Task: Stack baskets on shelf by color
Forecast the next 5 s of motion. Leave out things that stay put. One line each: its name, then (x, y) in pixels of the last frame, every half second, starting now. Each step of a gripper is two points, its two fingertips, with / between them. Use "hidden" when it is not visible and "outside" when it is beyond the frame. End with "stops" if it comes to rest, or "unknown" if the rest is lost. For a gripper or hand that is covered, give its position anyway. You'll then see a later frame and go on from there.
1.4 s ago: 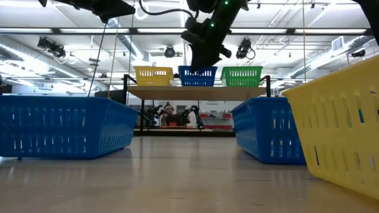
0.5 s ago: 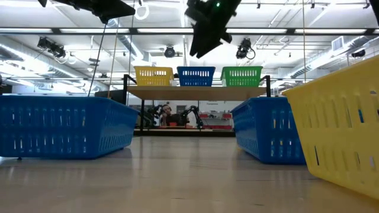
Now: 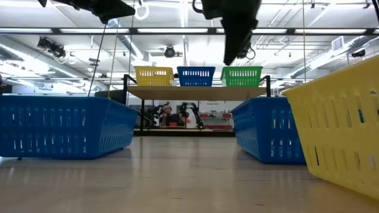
yellow plastic basket: hidden hidden hidden hidden hidden hidden (159, 28) (160, 35) (161, 45) (162, 49) (162, 52)
robot's left gripper: (136, 12)/(136, 11) (136, 10)/(136, 9) (136, 10)/(136, 9) (136, 10)/(136, 9) (136, 10)/(136, 9) (136, 9)/(136, 8) outside outside stops
robot's right gripper: (228, 64)/(229, 66) (267, 109)/(265, 108) (275, 123)/(271, 121) (270, 127)/(270, 127) (206, 68)/(206, 68) (161, 25)/(161, 25) (162, 30)/(163, 30) (162, 46)/(162, 46) (163, 50)/(164, 50) stops

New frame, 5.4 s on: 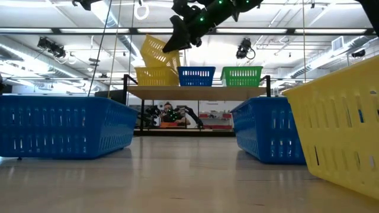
yellow plastic basket: (161, 54) (165, 56) (164, 56) (161, 61) (159, 67) (157, 73) (157, 73) (157, 73) (157, 73) (156, 73) (152, 73)
robot's left gripper: outside outside outside outside outside (120, 7)/(119, 6) (149, 45)/(149, 45) (150, 54)/(148, 52) (149, 69)/(147, 69) (144, 73)/(144, 74) (143, 74)/(143, 74)
robot's right gripper: (164, 51)/(165, 51) (166, 52)/(167, 52) (166, 52)/(167, 52) (165, 56)/(168, 56) (164, 50)/(167, 51) (175, 60)/(177, 59) (221, 27)/(222, 30) (236, 4)/(236, 7) (249, 32)/(248, 34) (240, 42)/(239, 43) (241, 40)/(240, 41)

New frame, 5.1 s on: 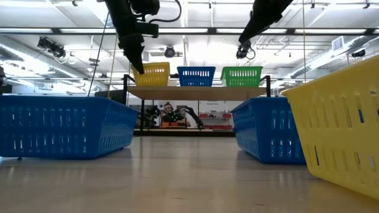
blue plastic basket: (64, 127) (64, 127) (64, 127) (64, 127) (64, 127) (64, 127) (64, 127) (70, 124) (117, 102) (190, 23) (194, 42)
robot's left gripper: (142, 74)/(143, 74) (141, 73)/(141, 73) (141, 70)/(141, 70) (148, 49)/(149, 49) (128, 31)/(126, 26) (100, 49)/(86, 35) (60, 96)/(31, 91) (74, 125)/(53, 129) (124, 97)/(123, 97) (194, 18)/(194, 18) (205, 35)/(205, 35)
robot's right gripper: (241, 40)/(240, 41) (241, 40)/(240, 42) (241, 40)/(240, 42) (241, 40)/(241, 42) (242, 40)/(241, 42) (246, 47)/(245, 50) (253, 50)/(251, 54) stops

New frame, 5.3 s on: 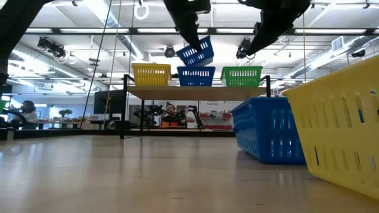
blue plastic basket: (196, 53) (195, 59) (194, 64) (192, 75) stops
robot's left gripper: (201, 51)/(201, 51) (199, 52)/(199, 52) (199, 62)/(199, 62) (194, 62)/(195, 63) (190, 64)/(190, 64) (193, 77)/(193, 77) (196, 76)/(197, 76) stops

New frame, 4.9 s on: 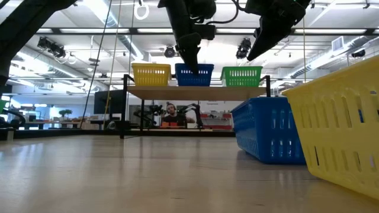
robot's left gripper: (196, 76)/(196, 76) (197, 75)/(197, 75) (195, 72)/(196, 72) (194, 58)/(195, 58) (190, 46)/(191, 45) (174, 13)/(175, 11) (154, 1)/outside outside outside outside outside
robot's right gripper: (251, 58)/(249, 60) (251, 58)/(249, 60) (251, 58)/(249, 60) (251, 58)/(249, 60) (251, 57)/(250, 60) (257, 56)/(256, 59) (297, 53)/(294, 58) outside outside (377, 105)/(370, 100) outside

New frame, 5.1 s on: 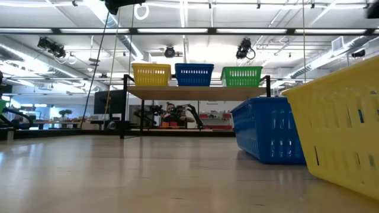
green plastic basket: hidden hidden hidden hidden (339, 72) (271, 41) (241, 39) (239, 51) (241, 55) (242, 63) (242, 71)
robot's right gripper: outside outside outside outside outside (273, 36)/(273, 36) (236, 41)/(236, 41) (241, 50)/(241, 50) (243, 51)/(242, 51) (244, 52)/(243, 52) (247, 64)/(246, 63)

